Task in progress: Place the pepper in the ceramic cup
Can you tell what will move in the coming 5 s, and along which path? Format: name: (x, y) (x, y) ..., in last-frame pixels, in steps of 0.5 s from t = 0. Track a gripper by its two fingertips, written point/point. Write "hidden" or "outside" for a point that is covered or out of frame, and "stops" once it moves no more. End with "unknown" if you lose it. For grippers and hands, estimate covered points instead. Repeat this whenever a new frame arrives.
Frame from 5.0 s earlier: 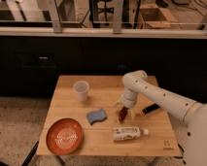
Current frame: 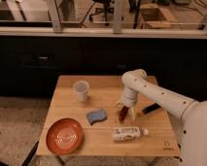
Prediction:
robot's right gripper: (132, 122)/(114, 111) (132, 122)/(114, 112) (132, 122)/(115, 112) (133, 122)/(115, 112) (133, 122)/(115, 112) (134, 122)/(115, 112) (134, 121)/(115, 112) (134, 121)/(116, 112) (135, 120)/(116, 112) (126, 114)/(108, 106) (127, 115)/(109, 108)

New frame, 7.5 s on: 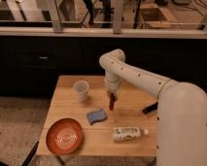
dark red pepper: (112, 101) (109, 98) (107, 95) (104, 92) (101, 90) (99, 90) (98, 89) (95, 86) (87, 82) (80, 82) (78, 80)
robot's right gripper: (112, 102)/(110, 102) (109, 98)/(108, 98) (106, 96)/(105, 95) (104, 94)/(102, 93) (101, 92)/(100, 91) (100, 91)/(97, 90) (97, 89)/(96, 89) (94, 84)/(93, 83) (85, 81)/(84, 80) (77, 81)/(76, 80) (75, 79)/(74, 79)

